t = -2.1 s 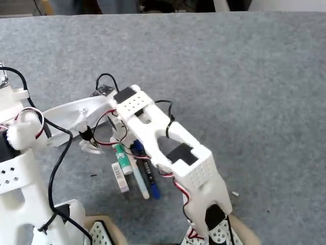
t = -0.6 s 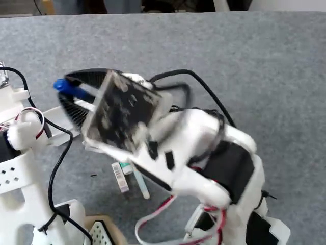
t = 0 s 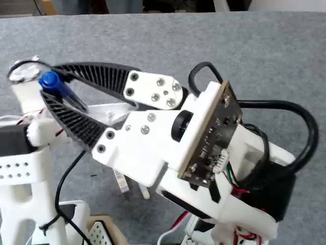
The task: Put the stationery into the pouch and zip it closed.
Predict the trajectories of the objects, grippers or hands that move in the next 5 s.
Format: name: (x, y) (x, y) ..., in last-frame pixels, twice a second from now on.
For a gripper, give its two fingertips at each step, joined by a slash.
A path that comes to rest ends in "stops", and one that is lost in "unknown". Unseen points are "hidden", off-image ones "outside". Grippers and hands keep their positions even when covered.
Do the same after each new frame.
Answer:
blue-capped marker: (66, 93) (73, 100) (69, 90) (69, 85) hidden hidden hidden hidden hidden hidden hidden
pastel pink and blue pen: (134, 166) (134, 166) (134, 166) (134, 166) (134, 166) (134, 166) (134, 166) (134, 166) (135, 166) (138, 165) (146, 161)
translucent zipper pouch: (94, 121) (96, 121) (94, 121) (94, 121) (94, 121) (93, 121) (79, 119) (50, 117) (45, 118) (42, 120) (42, 120)
left gripper: (65, 137)/(70, 135) (69, 137)/(74, 135) (68, 136)/(73, 135) (68, 136)/(73, 135) (68, 136)/(73, 135) (67, 136)/(72, 134) (53, 136)/(58, 133) (26, 139)/(30, 136) (24, 140)/(28, 137) (20, 141)/(24, 138) (20, 141)/(24, 138)
right gripper: (42, 92)/(52, 69) (49, 98)/(59, 77) (48, 86)/(58, 70) (56, 82)/(65, 66) (71, 86)/(81, 69) (88, 90)/(99, 73) (111, 102)/(125, 86) (123, 137)/(138, 123) (106, 168)/(121, 157) (110, 178)/(126, 168) (112, 177)/(128, 168)

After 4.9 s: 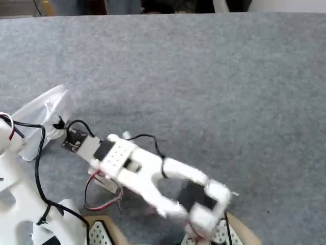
blue-capped marker: hidden hidden hidden hidden (81, 118) hidden hidden hidden hidden hidden (81, 137)
small barcoded box: hidden hidden (126, 153) (121, 110) (126, 97) (75, 108) (76, 104) (79, 107) (82, 111) (70, 117) (67, 119)
pastel pink and blue pen: (142, 162) (157, 156) (157, 156) (157, 156) (157, 156) hidden hidden hidden hidden hidden hidden
translucent zipper pouch: (42, 120) (42, 120) (43, 120) (51, 119) (83, 114) (91, 125) stops
left gripper: (20, 141)/(24, 138) (20, 141)/(24, 138) (20, 141)/(25, 138) (28, 141)/(33, 138) (55, 141)/(60, 139) (60, 146)/(65, 144) stops
right gripper: (111, 178)/(128, 167) (116, 172)/(128, 166) (119, 155)/(130, 149) (117, 118)/(129, 107) (121, 108)/(135, 95) (75, 120)/(85, 104) (70, 115)/(85, 100) (74, 117)/(88, 104) (79, 122)/(91, 108) (76, 131)/(85, 116) (75, 133)/(84, 118)

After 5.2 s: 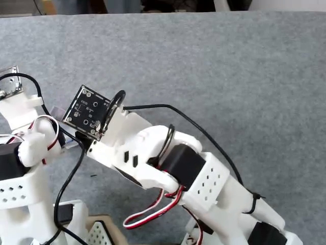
blue-capped marker: (81, 137) hidden hidden hidden (103, 137) hidden hidden hidden hidden hidden hidden
small barcoded box: (67, 119) (68, 119) (69, 119) hidden (104, 126) (76, 132) hidden hidden hidden hidden hidden
translucent zipper pouch: (91, 126) (91, 126) (91, 126) (95, 126) (112, 134) hidden hidden hidden hidden hidden (91, 122)
left gripper: (59, 146)/(64, 144) (59, 147)/(64, 145) (58, 147)/(63, 145) (63, 147)/(68, 146) (75, 152)/(80, 151) (77, 154)/(82, 154) (78, 154)/(83, 154) (78, 154)/(83, 154) (73, 152)/(78, 151) (67, 149)/(72, 148) (61, 146)/(66, 144)
right gripper: (76, 133)/(84, 118) (76, 133)/(83, 118) (80, 136)/(86, 120) (100, 142)/(105, 127) (111, 136)/(116, 121) (84, 142)/(89, 127) (83, 149)/(89, 131) (91, 152)/(101, 127) (106, 149)/(118, 127) (122, 146)/(135, 129) (138, 142)/(153, 131)

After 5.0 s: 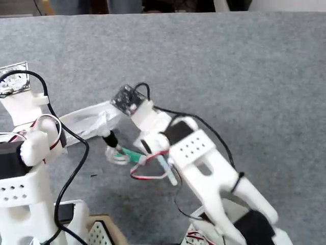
blue-capped marker: hidden (86, 129) (86, 128) (86, 128) (86, 128) (86, 128) (88, 124) (102, 124) (117, 136) stops
small barcoded box: hidden (77, 135) (77, 135) (77, 135) (77, 135) (76, 135) (78, 130) (90, 129) (104, 140) stops
pastel pink and blue pen: (157, 156) (157, 156) (157, 156) (157, 156) (157, 156) (162, 142) (170, 112) (172, 78) (147, 73) (122, 87) (123, 105)
translucent zipper pouch: (91, 122) (92, 125) (93, 126) (93, 125) (92, 125) (92, 125) (92, 122) (105, 125) (122, 137) stops
left gripper: (61, 146)/(66, 144) (60, 148)/(65, 146) (61, 148)/(66, 146) (61, 148)/(66, 146) (60, 148)/(65, 146) (60, 148)/(65, 146) (60, 147)/(65, 145) (69, 148)/(74, 148) (83, 153)/(88, 153) stops
right gripper: (138, 142)/(153, 131) (143, 145)/(158, 136) (143, 147)/(157, 138) (144, 147)/(156, 139) (146, 147)/(155, 141) (151, 132)/(159, 127) (159, 104)/(168, 94) (161, 76)/(174, 62) (137, 75)/(153, 66) (113, 87)/(128, 79) (110, 98)/(125, 86)

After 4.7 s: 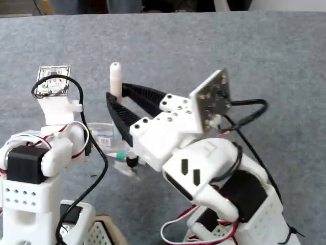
blue-capped marker: (117, 138) (117, 138) (106, 130) (93, 124) (78, 120) (64, 116) (54, 112) (52, 110) (52, 109) (53, 109) (73, 121)
small barcoded box: (105, 141) (103, 140) (91, 132) (84, 128) hidden hidden hidden hidden hidden hidden hidden
pastel pink and blue pen: (117, 94) (127, 112) (107, 125) (89, 131) (77, 126) (65, 120) (56, 117) (53, 115) (54, 114) (54, 114) (72, 127)
green and white glue stick: (127, 155) (127, 155) (127, 155) (127, 155) hidden hidden hidden hidden hidden (136, 134) (153, 118)
translucent zipper pouch: (122, 138) (122, 138) (110, 131) (97, 125) (82, 118) (66, 112) (55, 107) (53, 105) (53, 105) (53, 104) (75, 118)
left gripper: (84, 154)/(89, 154) (84, 154)/(89, 154) (74, 150)/(79, 149) (64, 147)/(69, 145) (54, 146)/(58, 144) (43, 145)/(47, 142) (36, 144)/(40, 141) (35, 144)/(39, 141) (36, 144)/(40, 141) (36, 144)/(40, 141) (46, 144)/(51, 142)
right gripper: (108, 93)/(123, 86) (112, 101)/(126, 86) (137, 103)/(152, 91) (147, 112)/(162, 101) (135, 130)/(149, 118) (122, 148)/(135, 135) (114, 159)/(126, 146) (115, 155)/(126, 144) (119, 146)/(130, 136) (124, 137)/(134, 128) (142, 115)/(152, 107)

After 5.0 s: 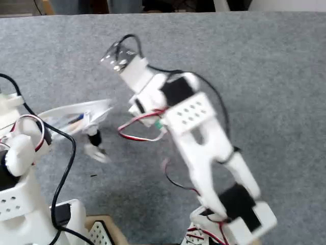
blue-capped marker: (73, 121) hidden (120, 135) hidden hidden hidden hidden hidden hidden hidden hidden
pastel pink and blue pen: (72, 127) (106, 123) (113, 139) (104, 136) (104, 136) (105, 137) (105, 137) (106, 138) (107, 137) (108, 138) hidden
green and white glue stick: (153, 118) (169, 90) (145, 87) (115, 97) (105, 96) (103, 104) (104, 118) (106, 129) (106, 131) (105, 133) hidden
translucent zipper pouch: (75, 118) (113, 126) (124, 137) (116, 132) (116, 131) (116, 130) (116, 130) (116, 129) (115, 129) (116, 130) (130, 144)
left gripper: (46, 144)/(51, 142) (74, 150)/(79, 150) (86, 152)/(91, 152) (80, 150)/(85, 150) (80, 150)/(85, 150) (80, 150)/(85, 149) (80, 150)/(85, 149) (80, 150)/(85, 149) (79, 150)/(84, 149) (80, 150)/(85, 149) (91, 157)/(96, 158)
right gripper: (142, 115)/(152, 107) (159, 93)/(173, 82) (133, 87)/(149, 77) (101, 99)/(121, 87) (92, 97)/(111, 87) (92, 99)/(111, 89) (99, 103)/(119, 92) (104, 107)/(124, 93) (104, 108)/(122, 90) (112, 114)/(129, 95) (139, 122)/(157, 106)

